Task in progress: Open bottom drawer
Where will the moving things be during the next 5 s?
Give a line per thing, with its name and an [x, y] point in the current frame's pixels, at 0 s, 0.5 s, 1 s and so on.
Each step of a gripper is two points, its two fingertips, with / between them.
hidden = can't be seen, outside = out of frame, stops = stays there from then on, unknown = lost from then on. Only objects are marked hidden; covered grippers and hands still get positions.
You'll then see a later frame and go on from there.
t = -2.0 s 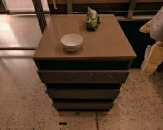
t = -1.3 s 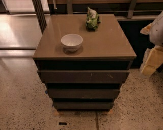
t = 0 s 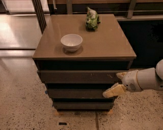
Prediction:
robot gripper with yellow fingers: [104, 95]/[117, 74] [106, 88]/[112, 80] [108, 85]/[109, 83] [103, 97]/[104, 95] [93, 114]/[94, 112] [88, 118]/[89, 116] [88, 118]/[89, 116] [87, 124]/[88, 123] [89, 124]/[89, 123] [89, 124]/[90, 123] [90, 122]/[90, 121]

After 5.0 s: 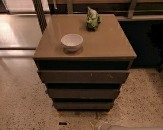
robot gripper with yellow fingers: [90, 122]/[90, 121] [90, 117]/[91, 116] [90, 115]/[91, 113] [90, 113]/[91, 112] [92, 109]/[92, 108] [92, 107]/[93, 105] [92, 108]/[93, 107] [95, 106]/[96, 105] [97, 105]/[99, 103] [98, 103]/[99, 102] [98, 101]/[99, 100]

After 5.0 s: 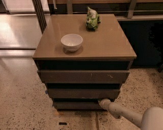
dark grey drawer: [83, 105] [83, 105] [83, 105] [83, 107] [83, 109] [83, 110] [83, 111] [83, 112] [83, 113] stops
robot gripper with yellow fingers: [98, 101]/[99, 100] [98, 101]/[99, 100] [98, 101]/[100, 100] [97, 103]/[98, 102] [99, 106]/[100, 105] [101, 110]/[102, 108] [103, 111]/[104, 110] [104, 112]/[104, 110] [103, 116]/[103, 114] [104, 116]/[104, 115] [104, 117]/[104, 115]

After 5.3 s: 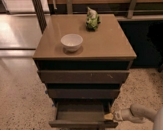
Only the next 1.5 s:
robot gripper with yellow fingers: [104, 118]/[104, 116] [103, 113]/[103, 111] [103, 111]/[103, 109] [103, 111]/[103, 109]

